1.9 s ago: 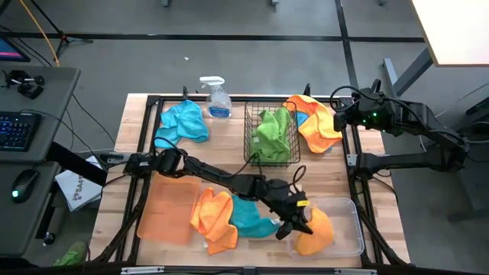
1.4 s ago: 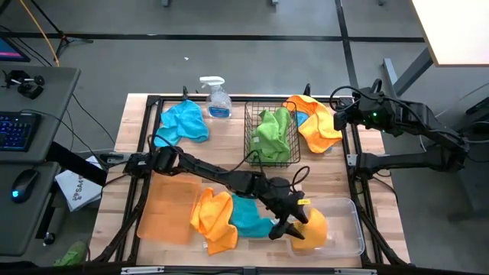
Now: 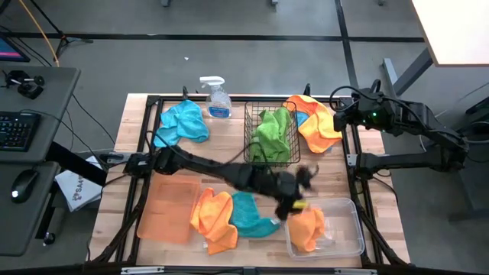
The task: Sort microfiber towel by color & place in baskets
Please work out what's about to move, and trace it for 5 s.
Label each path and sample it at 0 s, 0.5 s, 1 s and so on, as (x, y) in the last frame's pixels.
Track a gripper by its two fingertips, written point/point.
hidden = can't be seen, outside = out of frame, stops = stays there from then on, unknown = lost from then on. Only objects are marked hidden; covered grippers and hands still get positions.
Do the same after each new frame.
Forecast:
orange towel: (317, 124) (317, 124) (317, 124) (317, 124) (321, 126) (338, 135) (355, 145) (345, 141) (323, 166) (325, 216) (334, 228)
robot's left gripper: (318, 191)/(310, 204) (262, 138)/(262, 151) (220, 127)/(224, 135) (211, 126)/(215, 132) (215, 126)/(219, 132) (215, 122)/(219, 128) (213, 116)/(218, 121) (213, 114)/(217, 119) (213, 114)/(217, 120) (214, 114)/(218, 121) (215, 115)/(219, 123)
robot's right gripper: (335, 110)/(335, 110) (327, 115)/(329, 114) (315, 109)/(324, 107) (312, 115)/(321, 117) (318, 117)/(320, 118) (330, 96)/(330, 96) (367, 135)/(367, 135) (350, 132)/(350, 132) (317, 145)/(317, 145) (319, 205)/(319, 205) (318, 226)/(318, 226)

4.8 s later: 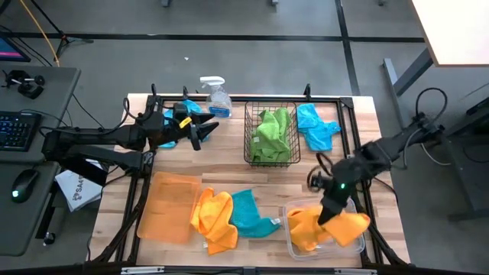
orange towel: (306, 228) (306, 228) (307, 229) (309, 235) (308, 237) (307, 237) (306, 237) (306, 237) (308, 239) stops
orange towel: (336, 225) (332, 231) (328, 233) (325, 234) (323, 234) (321, 233) (319, 232) (319, 231) (322, 235) (324, 238) (325, 238)
clear plastic bin: (324, 228) (324, 228) (325, 228) (326, 232) (325, 235) (324, 234) (322, 233) (322, 233) (325, 236) (329, 239) (329, 239)
robot's left gripper: (215, 116)/(219, 123) (215, 114)/(219, 122) (215, 114)/(219, 122) (215, 114)/(219, 122) (214, 111)/(218, 120) (214, 110)/(218, 119) (214, 110)/(218, 118) (212, 107)/(217, 116) (212, 108)/(217, 116) (212, 108)/(217, 116) (219, 188)/(216, 199)
robot's right gripper: (321, 224)/(321, 224) (318, 217)/(318, 217) (313, 222)/(313, 222) (311, 227)/(317, 224) (308, 220)/(320, 217) (312, 222)/(323, 217) (334, 193)/(342, 189) (320, 184)/(321, 184) (331, 194)/(331, 194) (346, 195)/(346, 195) (335, 159)/(335, 159)

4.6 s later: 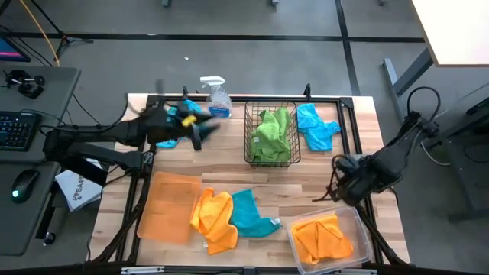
orange towel: (215, 221) (215, 221) (215, 222) (217, 219) (232, 188) (243, 158) (245, 157) (260, 160) (299, 172) (323, 192) (329, 211)
robot's left gripper: (217, 118)/(221, 127) (217, 197)/(214, 208) (215, 203)/(215, 213) (213, 203)/(213, 204) (225, 171)/(225, 171) (239, 137)/(239, 137) (251, 143)/(251, 143) (249, 136)/(250, 139) (216, 131)/(221, 141) (221, 143)/(225, 151) (223, 141)/(227, 149)
robot's right gripper: (343, 187)/(343, 187) (334, 157)/(334, 157) (333, 154)/(333, 154) (325, 155)/(325, 155) (283, 156)/(284, 153) (246, 168)/(253, 150) (234, 162)/(242, 142) (250, 152)/(251, 150) (299, 159)/(299, 159) (334, 234)/(334, 234) (328, 214)/(328, 214)

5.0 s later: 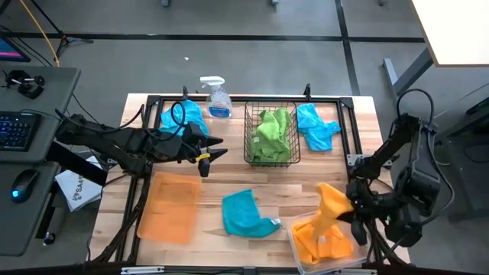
orange towel: (329, 211) (329, 238) (322, 238) (321, 233) (320, 229) (320, 229) stops
clear plastic bin: (329, 239) (329, 239) (329, 239) (329, 235) (329, 230) stops
robot's right gripper: (328, 214)/(328, 214) (341, 242)/(341, 242) (317, 242)/(317, 242) (316, 235)/(316, 235) (315, 243)/(319, 241) (321, 247)/(326, 242) (325, 244)/(329, 239) (333, 236)/(337, 230) (331, 231)/(334, 225) (331, 223)/(335, 217) (331, 192)/(331, 191)

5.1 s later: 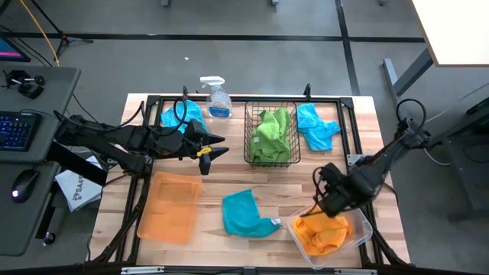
orange towel: (310, 235) (312, 236) (314, 240) stops
orange towel: (322, 231) (325, 232) (327, 238) stops
orange towel: (323, 231) (325, 233) (327, 238) stops
clear plastic bin: (329, 228) (331, 232) (334, 238) stops
blue towel: (181, 124) (181, 124) (181, 124) (181, 124) (181, 124) (181, 125) (184, 133) (212, 155) (180, 201) (168, 198) (172, 211)
robot's left gripper: (225, 140)/(229, 148) (225, 140)/(229, 148) (225, 140)/(229, 148) (222, 132)/(227, 139) (188, 133)/(195, 136) (184, 123)/(190, 126) (189, 136)/(192, 138) (207, 153)/(207, 153) (176, 193)/(176, 193) (163, 194)/(163, 194) (168, 213)/(168, 214)
robot's right gripper: (330, 187)/(331, 187) (332, 189)/(332, 189) (341, 202)/(341, 202) (332, 191)/(332, 191) (328, 180)/(328, 180) (324, 180)/(324, 180) (318, 180)/(318, 180) (317, 177)/(317, 177) (314, 171)/(314, 171) stops

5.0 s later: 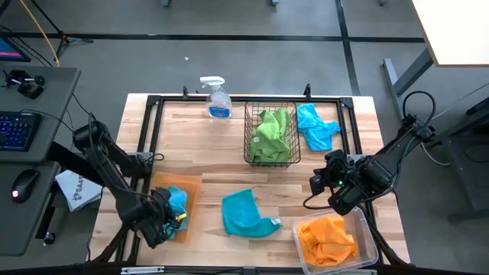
blue towel: (316, 128) (316, 128) (316, 128) (316, 128) (316, 128) (316, 128) (318, 134) (321, 140) (317, 117) (280, 103) (240, 138)
robot's left gripper: (168, 213)/(168, 214) (169, 207)/(175, 211) (219, 181)/(224, 186) (216, 158)/(218, 165) (207, 132)/(211, 138) (208, 94)/(214, 97) (219, 77)/(220, 80) (213, 73)/(209, 77) (213, 74)/(207, 79) (226, 102)/(217, 107) (229, 159)/(216, 165)
robot's right gripper: (314, 170)/(314, 170) (315, 171)/(315, 171) (315, 169)/(315, 169) (321, 137)/(330, 136) (314, 127)/(322, 131) (315, 132)/(323, 137) (314, 133)/(319, 141) (322, 153)/(324, 154) (326, 117)/(326, 117) (269, 107)/(269, 107) (248, 159)/(248, 159)

